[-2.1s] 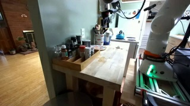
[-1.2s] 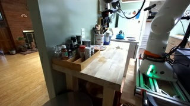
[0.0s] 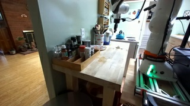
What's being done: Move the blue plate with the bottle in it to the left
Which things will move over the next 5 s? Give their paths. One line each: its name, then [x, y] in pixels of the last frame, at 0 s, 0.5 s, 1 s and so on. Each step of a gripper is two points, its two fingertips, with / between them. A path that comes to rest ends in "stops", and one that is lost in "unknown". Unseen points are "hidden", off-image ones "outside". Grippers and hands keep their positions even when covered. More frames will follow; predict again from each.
gripper: [115, 31]/[115, 33] [116, 36]/[116, 38] [116, 36]/[115, 37] [114, 37]/[113, 37] [113, 38]/[113, 38] [111, 40]/[111, 40] [111, 40]/[111, 41] [110, 41]/[110, 42] [110, 42]/[110, 43] stops

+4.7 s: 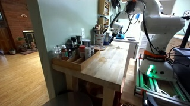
blue bowl-like plate: [106, 43] [107, 43] [107, 42] [108, 42] [110, 41] [112, 41] [112, 41] [112, 43] [112, 44] [112, 46] [111, 48]
white grinder bottle with metal top: [107, 38] [108, 38] [108, 37] [109, 36] [112, 35] [114, 35] [114, 35] [114, 36] [114, 37] [113, 38] [113, 39]
gripper: [110, 43]/[110, 44] [110, 43]/[110, 44] [111, 43]/[111, 43] [111, 42]/[112, 42] [114, 41]/[114, 41] [115, 41]/[116, 41] [115, 41]/[116, 41] [115, 42]/[116, 42] [116, 44]/[117, 44] [115, 45]/[116, 45] [114, 47]/[116, 47]

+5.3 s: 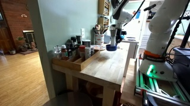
blue bowl-like plate: [111, 48] [111, 48] [111, 48] [109, 49] [106, 51] [103, 56] [100, 61] [98, 63] stops
white grinder bottle with metal top: [113, 39] [113, 39] [113, 39] [111, 40] [108, 42] [105, 46] [102, 51] [101, 53] stops
gripper: [114, 47]/[116, 47] [114, 47]/[115, 47] [113, 47]/[115, 47] [111, 48]/[112, 48] [107, 50]/[109, 50] [103, 55]/[106, 55] [100, 59]/[102, 60] [98, 60]/[101, 61] [96, 59]/[103, 61] [97, 58]/[106, 60] [102, 51]/[110, 53]

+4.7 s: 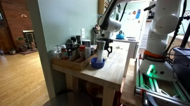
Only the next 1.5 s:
gripper: [99, 56]/[108, 57] [106, 49]/[113, 50] [107, 39]/[114, 39] [107, 22]/[112, 22]

